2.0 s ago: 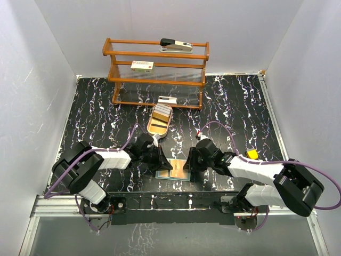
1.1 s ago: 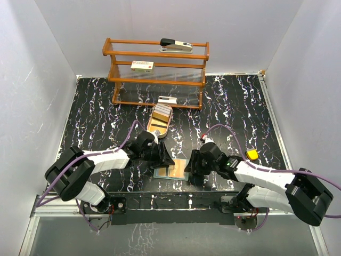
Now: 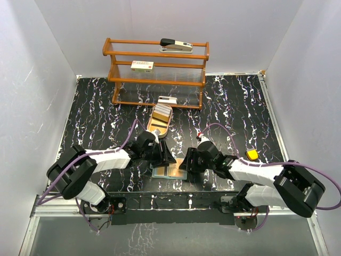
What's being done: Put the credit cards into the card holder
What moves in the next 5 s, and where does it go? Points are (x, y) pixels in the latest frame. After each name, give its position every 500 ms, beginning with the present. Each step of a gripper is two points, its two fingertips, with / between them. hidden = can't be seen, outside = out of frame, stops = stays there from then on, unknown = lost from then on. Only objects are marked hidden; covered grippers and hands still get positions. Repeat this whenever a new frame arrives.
green card holder: (170, 169) (169, 168) (170, 169) (170, 169) (171, 169) (171, 168) (173, 168) (179, 168) (180, 168) (179, 168) (177, 169)
robot's left gripper: (169, 164)/(176, 161) (172, 164)/(177, 162) (157, 160)/(166, 157) (143, 167)/(155, 164) (151, 167)/(155, 166) (154, 167)/(154, 166) (160, 166)/(160, 166) (164, 166)/(164, 165) stops
robot's right gripper: (180, 167)/(187, 168) (179, 166)/(186, 166) (180, 165)/(191, 166) (178, 165)/(189, 166) (177, 164)/(188, 166) (177, 162)/(187, 164) (171, 159)/(179, 161) (167, 158)/(175, 161) (176, 148)/(191, 149) (185, 162)/(201, 164) (173, 161)/(181, 162)

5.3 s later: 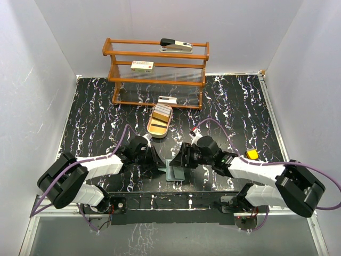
robot's left gripper: (165, 166)/(166, 166) (165, 163)/(167, 162) (158, 161)/(161, 159) (157, 166)/(158, 165) (163, 165)/(164, 164) (163, 165)/(164, 165) (163, 165)/(164, 165) (163, 165)/(164, 165) (162, 163)/(165, 161) stops
robot's right gripper: (170, 164)/(177, 165) (173, 168)/(177, 168) (172, 168)/(176, 168) (171, 168)/(174, 167) (170, 167)/(173, 167) (163, 166)/(167, 166) (162, 169)/(165, 169) (161, 169)/(163, 169) (161, 169)/(162, 169) (162, 169)/(163, 169) (168, 168)/(169, 168)

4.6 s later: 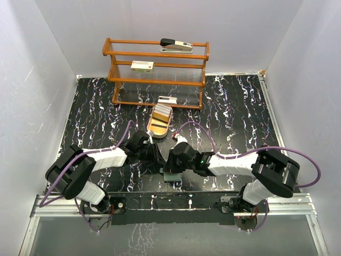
robot's right gripper: (163, 169)/(164, 169) (168, 168)/(169, 168) (169, 168)/(170, 168) (170, 166)/(171, 166) (170, 167)/(171, 167) (171, 167)/(172, 167) (171, 167)/(172, 167) (170, 167)/(171, 167) (170, 167)/(171, 167) (170, 167)/(171, 167) (172, 160)/(181, 160)

